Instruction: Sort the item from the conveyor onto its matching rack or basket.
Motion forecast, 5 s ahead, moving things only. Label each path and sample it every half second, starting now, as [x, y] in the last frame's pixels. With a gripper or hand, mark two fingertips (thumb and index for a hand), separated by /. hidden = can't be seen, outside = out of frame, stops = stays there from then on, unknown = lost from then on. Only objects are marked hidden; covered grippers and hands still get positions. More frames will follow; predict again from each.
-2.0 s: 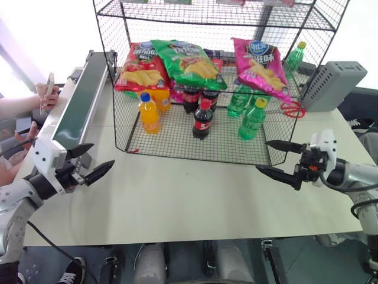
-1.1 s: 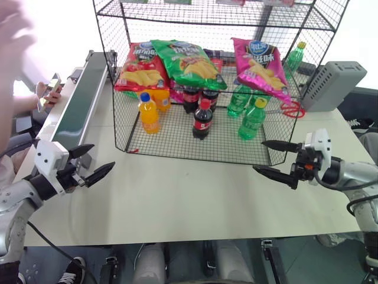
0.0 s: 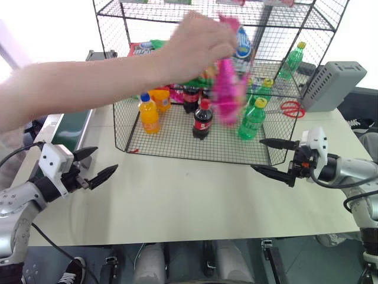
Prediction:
pink chip bag: [232, 69] [17, 60] [76, 2] [99, 60] [90, 73] [84, 87] [77, 102] [68, 121] [60, 143] [50, 169] [48, 172]
left gripper: [99, 147]/[119, 164] [99, 147]/[119, 164] [98, 149]/[119, 166] [99, 154]/[118, 171] [79, 155]/[101, 172] [21, 163]/[52, 186] [0, 186]/[24, 205] [0, 183]/[27, 201] [18, 175]/[39, 200] [28, 171]/[47, 195] [44, 179]/[47, 185]
right gripper: [259, 141]/[250, 165] [256, 140]/[247, 164] [255, 139]/[246, 164] [253, 139]/[245, 163] [233, 143]/[226, 167] [199, 143]/[196, 169] [190, 147]/[188, 175] [188, 151]/[185, 179] [189, 149]/[185, 177] stops
hand on the left: outside [41, 85]/[61, 88] [40, 84]/[60, 89] outside [40, 85]/[60, 89] [42, 81]/[62, 86] [32, 89]/[50, 98] [34, 96]/[50, 108] [32, 95]/[50, 106] outside outside
hand on the right: [234, 51]/[236, 35] outside [71, 12]/[70, 1] [106, 57]/[112, 65] [35, 62]/[37, 53] [32, 121]/[41, 124] [34, 120]/[42, 124] [31, 117]/[41, 124] [31, 122]/[41, 125] [27, 122]/[37, 127] [18, 143]/[27, 149]

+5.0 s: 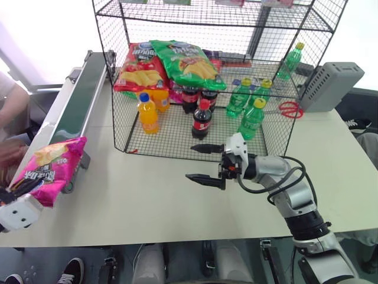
pink chip bag: [48, 172] [66, 151] [119, 143] [148, 146] [166, 152] [225, 112] [282, 72] [282, 76] [273, 56] [266, 62] [266, 67]
left gripper: [44, 179]/[47, 185] [70, 156]/[68, 154] [117, 149]/[113, 145] [142, 149]/[138, 145] [150, 151]/[147, 147] [147, 151]/[146, 140] [150, 145]/[146, 129] [158, 147]/[150, 128] [164, 152]/[155, 133] [163, 157]/[152, 138] [162, 157]/[151, 137]
right gripper: [190, 148]/[185, 175] [194, 149]/[192, 175] [203, 153]/[210, 169] [197, 158]/[203, 174] [198, 166]/[196, 171] [243, 139]/[240, 144] [293, 103]/[290, 106] [309, 90]/[311, 86] [294, 73]/[297, 70] [276, 86]/[299, 62] [271, 95]/[298, 66]

